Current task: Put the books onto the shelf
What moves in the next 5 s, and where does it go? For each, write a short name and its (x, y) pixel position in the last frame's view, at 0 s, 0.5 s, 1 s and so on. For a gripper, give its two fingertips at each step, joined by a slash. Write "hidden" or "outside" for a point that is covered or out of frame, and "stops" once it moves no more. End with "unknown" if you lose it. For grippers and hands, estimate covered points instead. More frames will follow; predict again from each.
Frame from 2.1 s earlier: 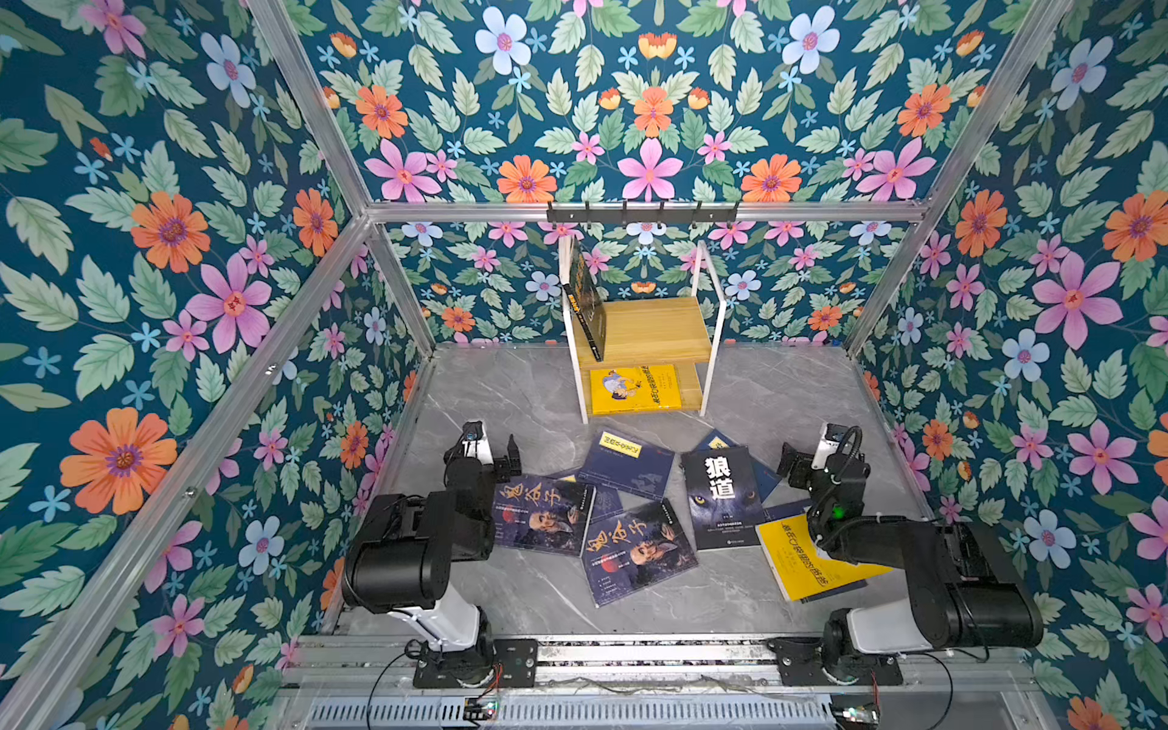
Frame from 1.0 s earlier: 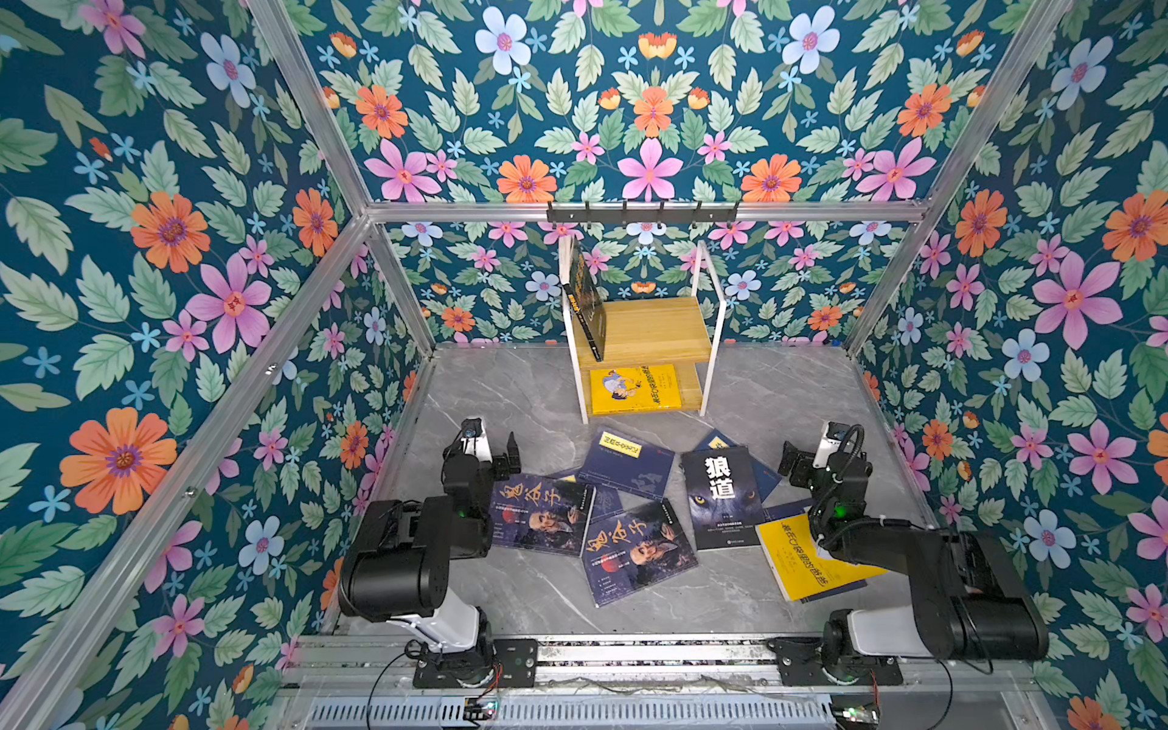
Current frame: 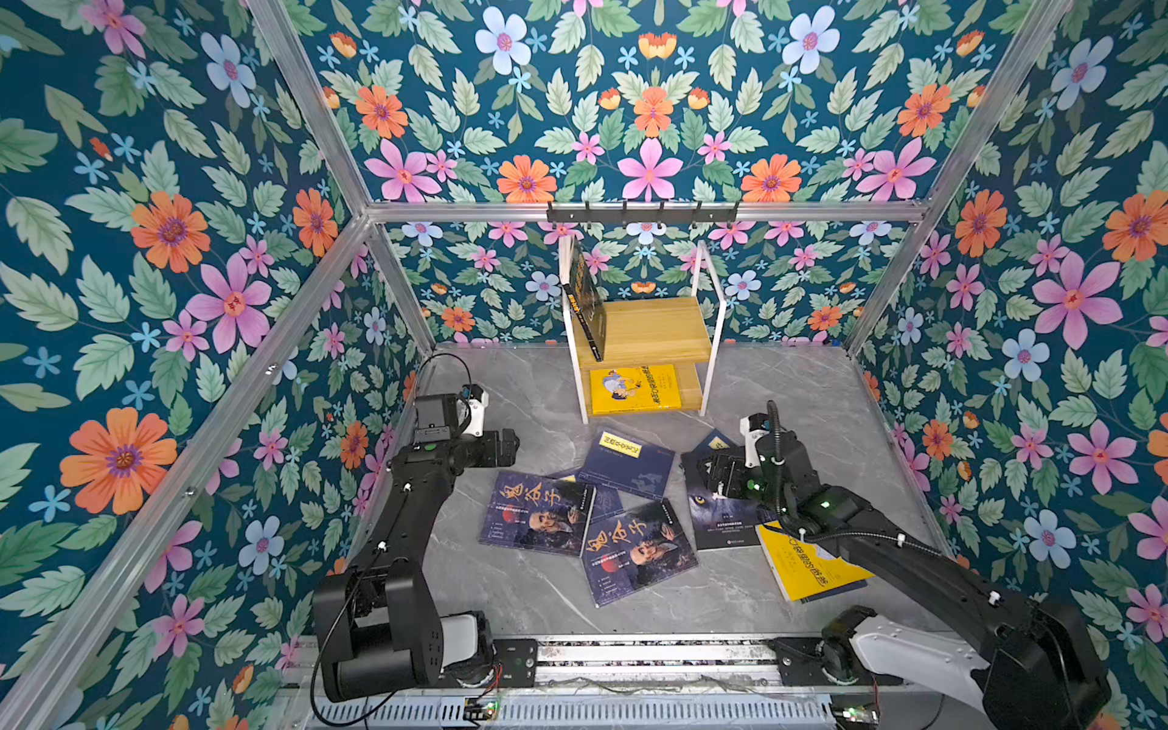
purple portrait book: (537, 513) (537, 513) (537, 513) (537, 513) (537, 513) (537, 513) (536, 513) (533, 513) (533, 509) (569, 486) (611, 465)
robot's left gripper: (477, 442)/(519, 442) (474, 468)/(513, 467) (486, 476)/(515, 474) (496, 478)/(513, 475) (501, 480)/(515, 478) (502, 482)/(515, 479) (504, 481)/(517, 479) (505, 480)/(517, 478) (499, 474)/(521, 471) (487, 403)/(529, 407) (526, 396)/(557, 403)
robot's right gripper: (698, 464)/(733, 470) (634, 477)/(664, 486) (595, 490)/(618, 499) (585, 495)/(603, 504) (587, 496)/(604, 505) (579, 494)/(593, 504) (574, 489)/(584, 497) (566, 487)/(574, 493) (562, 483)/(565, 485) (593, 458)/(595, 460) (661, 435)/(663, 437)

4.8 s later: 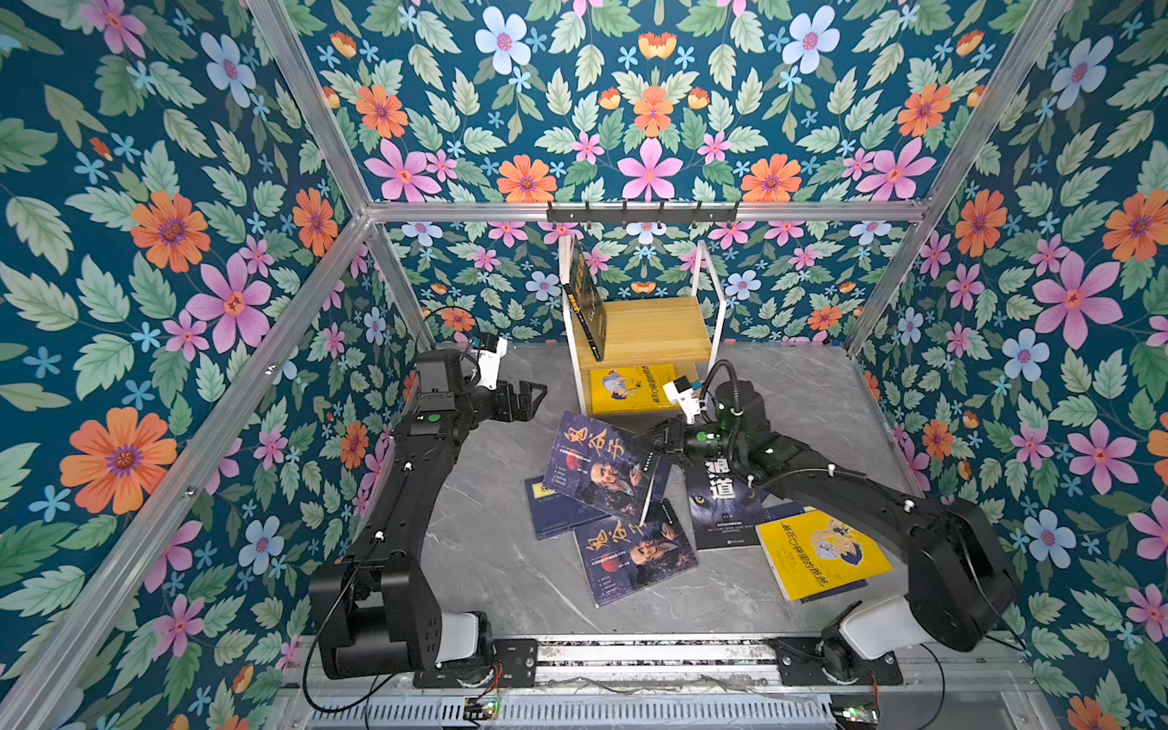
purple portrait book: (604, 467) (622, 462) (641, 456) (633, 455) (628, 453) (616, 435) (613, 425) (613, 423) (615, 423) (616, 423) (627, 428)
robot's left gripper: (508, 385)/(546, 389) (549, 403)/(573, 415) (567, 411)/(582, 431) (582, 423)/(593, 437) (590, 426)/(590, 427) (580, 422)/(581, 422) (574, 415)/(575, 414) stops
robot's right gripper: (631, 441)/(632, 443) (680, 431)/(681, 432) (677, 432)/(677, 433) (668, 428)/(668, 428) (666, 426)/(667, 427) (686, 424)/(699, 426) (696, 446)/(724, 436) (650, 472)/(676, 441) (621, 466)/(639, 433) (610, 453)/(621, 430) (620, 436)/(621, 432)

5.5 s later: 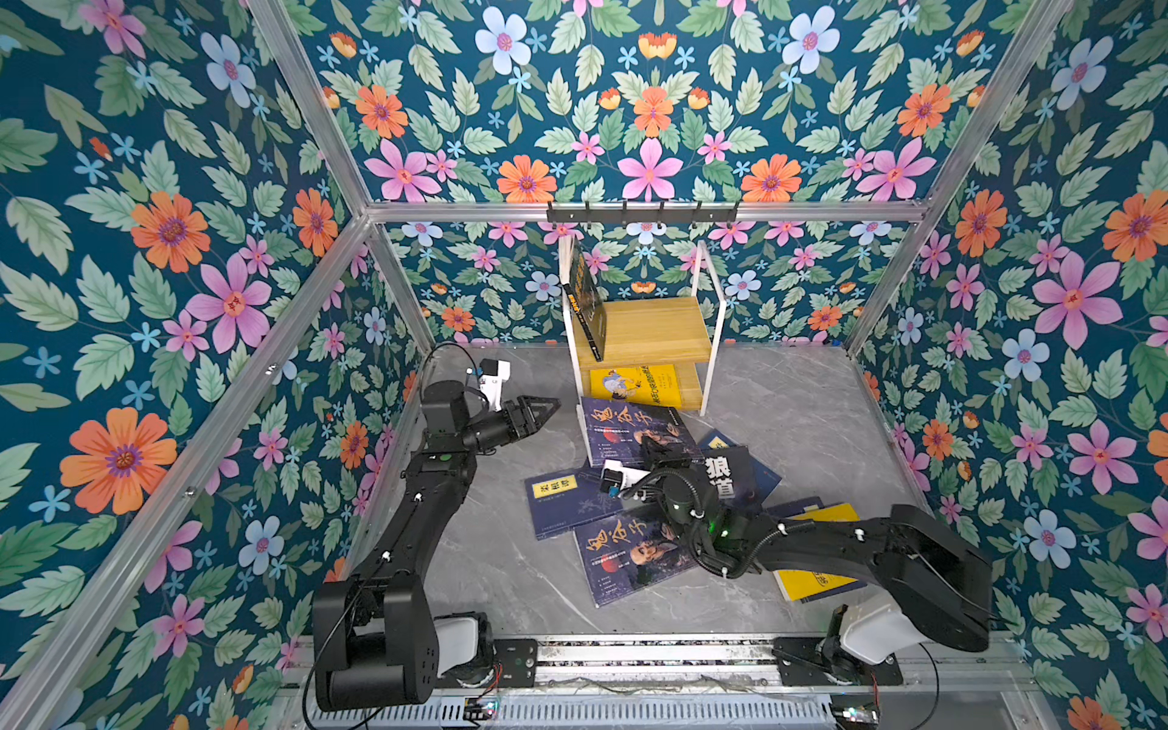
purple portrait book: (641, 434) (651, 425) (662, 416) (653, 403) (649, 403) stops
robot's left gripper: (547, 408)/(560, 402) (478, 399)/(509, 392) (446, 404)/(493, 400) (447, 404)/(493, 400) (444, 404)/(489, 399) (449, 408)/(493, 402) stops
robot's right gripper: (643, 444)/(644, 439) (669, 440)/(671, 435) (673, 425)/(675, 420) (660, 405)/(661, 401) (649, 403)/(650, 398) (650, 423)/(651, 412) (649, 407)/(649, 403) (644, 399)/(644, 395) (643, 405)/(644, 400) (646, 425)/(646, 407) (650, 431)/(650, 411)

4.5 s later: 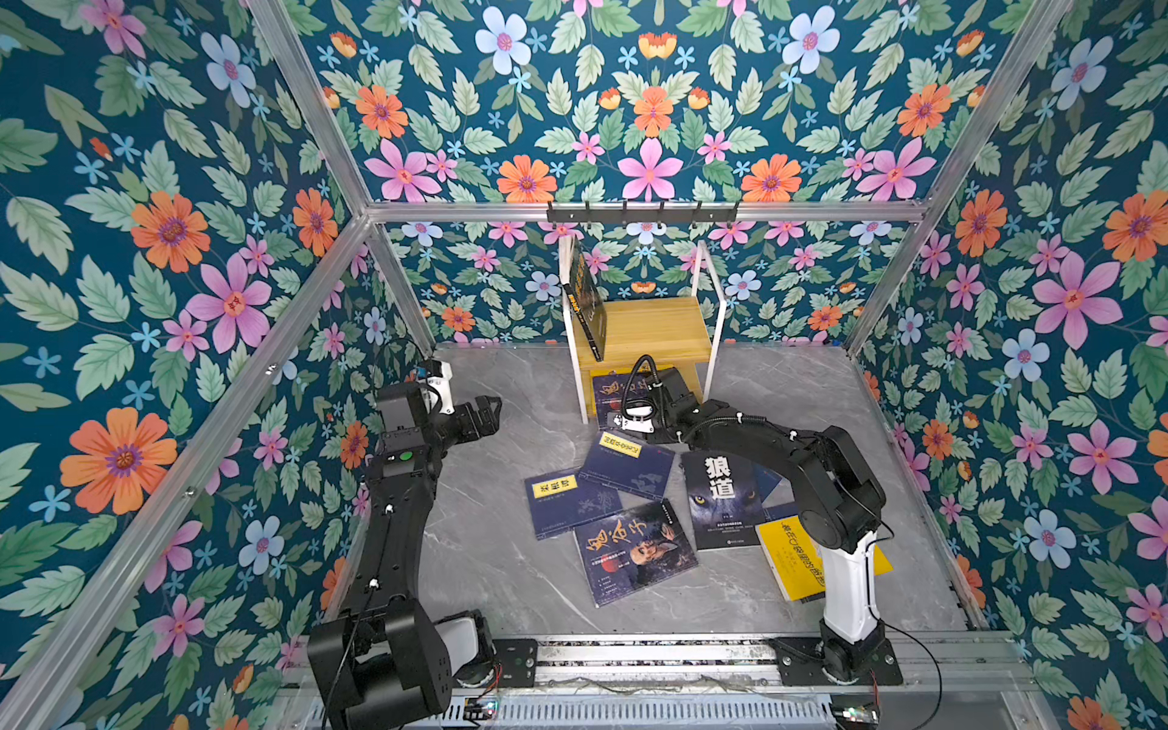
robot's left gripper: (458, 410)/(498, 401) (457, 410)/(498, 400) (457, 410)/(498, 401) (458, 411)/(498, 402) (458, 411)/(498, 402) (457, 411)/(498, 402) (458, 411)/(498, 402) (456, 411)/(497, 402) (456, 412)/(497, 402) (469, 410)/(509, 405) (524, 416)/(562, 430)
robot's right gripper: (646, 425)/(646, 407) (650, 431)/(650, 411) (650, 421)/(650, 406) (647, 414)/(647, 400) (644, 408)/(644, 396) (645, 407)/(645, 395) (659, 409)/(660, 399) (665, 405)/(666, 397) (670, 404)/(671, 396) (674, 403)/(677, 390) (677, 438)/(687, 412)

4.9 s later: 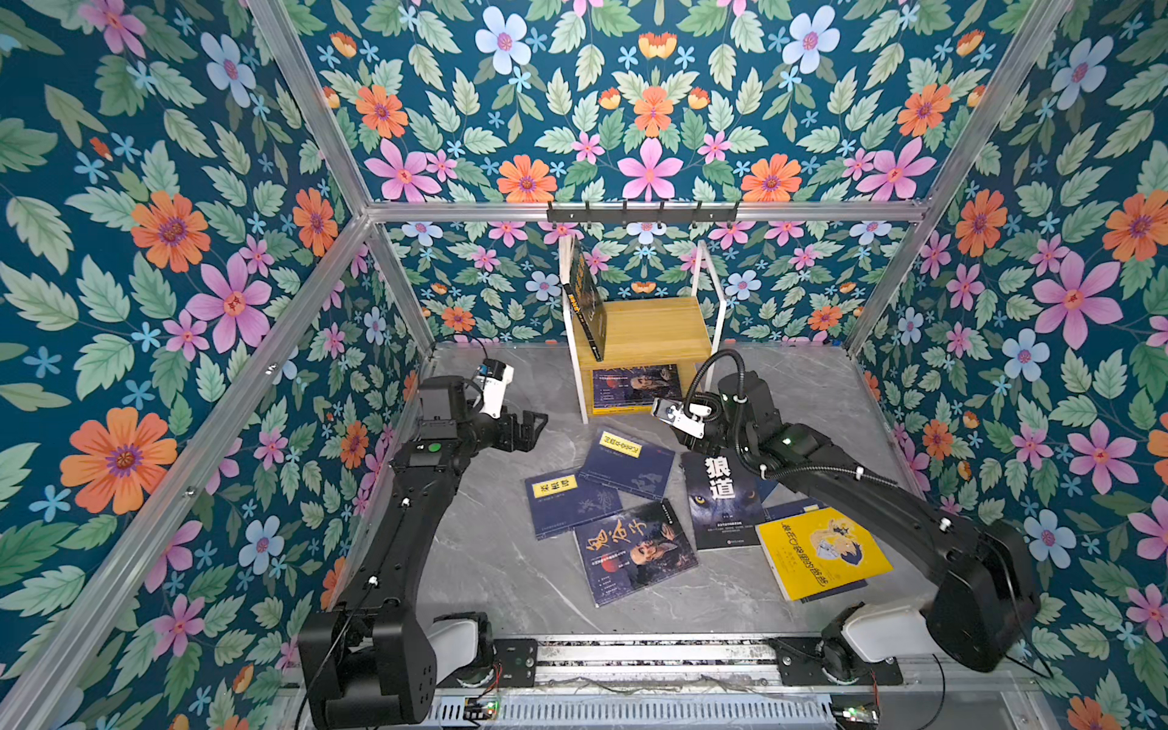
purple portrait book: (635, 551) (635, 551) (635, 551) (635, 551) (631, 549) (633, 535) (633, 528) (641, 523) (656, 507) (675, 475) (683, 426)
robot's left gripper: (509, 409)/(547, 418) (567, 457)/(597, 481) (572, 486)/(598, 509) (577, 499)/(596, 518) (571, 524)/(578, 534) (579, 526)/(579, 526) (580, 523)/(580, 523) (570, 514)/(575, 521) (537, 475)/(556, 486) (507, 453)/(538, 460) (493, 444)/(533, 450)
robot's right gripper: (673, 426)/(680, 402) (678, 512)/(695, 462) (679, 566)/(688, 515) (679, 589)/(681, 540) (655, 585)/(656, 538) (644, 567)/(643, 525) (633, 548)/(631, 522) (641, 537)/(640, 533) (656, 522)/(658, 517) (682, 488)/(685, 483) (694, 442)/(699, 439)

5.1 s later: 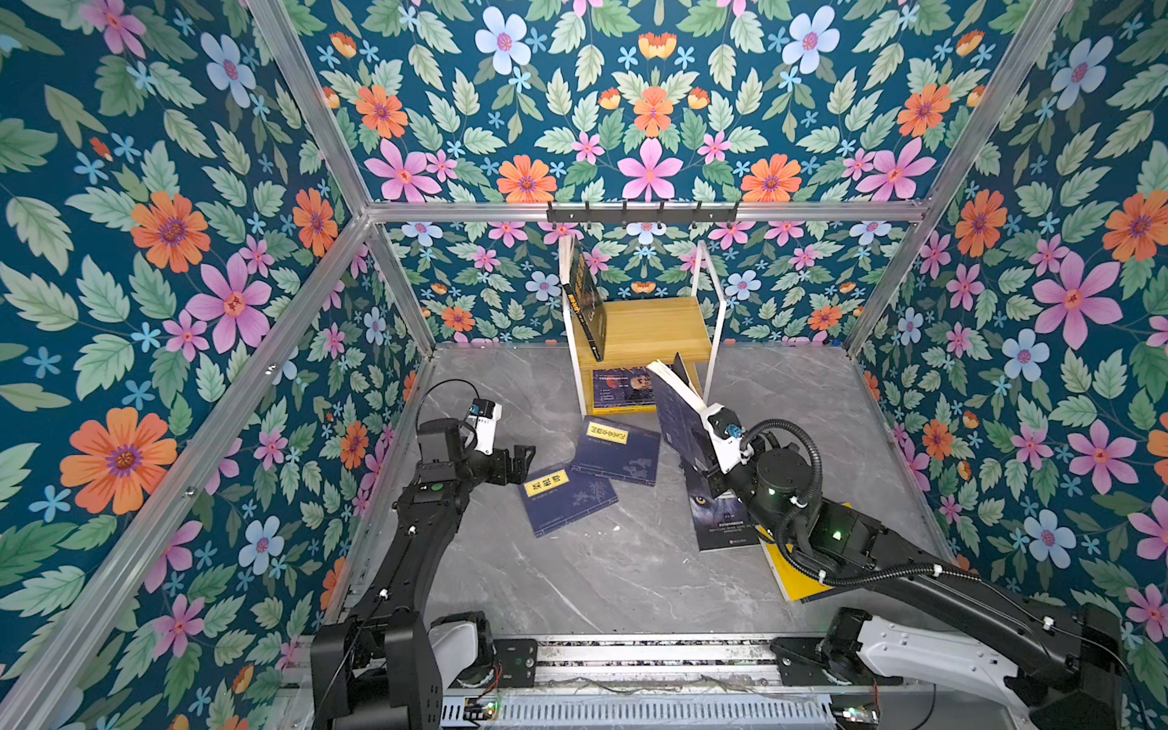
purple portrait book: (684, 416) (687, 361) (677, 314) (652, 297) (629, 292) (615, 297) (608, 298) (602, 300) stops
robot's right gripper: (693, 431)/(698, 428) (681, 376)/(687, 374) (680, 318)/(686, 317) (649, 288)/(654, 288) (631, 292)/(636, 292) (616, 298)/(621, 298) (607, 299)/(613, 298) (599, 306)/(611, 304) (597, 324)/(616, 317) (637, 330)/(651, 327) (630, 334)/(638, 334)

